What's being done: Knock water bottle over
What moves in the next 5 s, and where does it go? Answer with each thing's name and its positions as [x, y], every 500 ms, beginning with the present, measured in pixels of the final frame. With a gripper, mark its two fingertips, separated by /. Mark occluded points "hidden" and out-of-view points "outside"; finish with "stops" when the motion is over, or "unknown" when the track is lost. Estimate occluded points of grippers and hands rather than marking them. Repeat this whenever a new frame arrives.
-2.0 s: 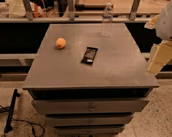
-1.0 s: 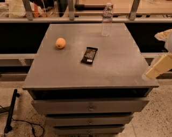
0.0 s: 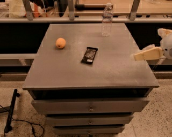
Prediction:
robot gripper: [132, 57]/[138, 52] [132, 53]/[138, 49] [125, 50]/[130, 46] [114, 46]/[119, 43] [106, 42]/[111, 39] [99, 38]/[105, 34] [95, 33]/[103, 28] [96, 27]/[104, 23] [99, 22]/[105, 20] [98, 21]/[104, 19] [99, 22]/[103, 20]

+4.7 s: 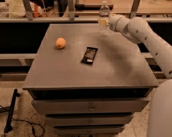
clear plastic water bottle: [104, 19] [105, 20] [106, 20] [108, 24] [106, 27] [110, 29] [112, 33] [111, 38] [109, 40] [108, 42] [106, 43]
robot gripper: [98, 20]/[104, 18] [99, 23]/[103, 20] [100, 26]/[102, 22] [102, 31]/[104, 26] [103, 34]/[103, 28] [108, 37]/[106, 31] [110, 41]/[107, 34] [108, 45]/[106, 38] [106, 47]/[105, 41] [105, 49]/[103, 42] [103, 50]/[102, 42]

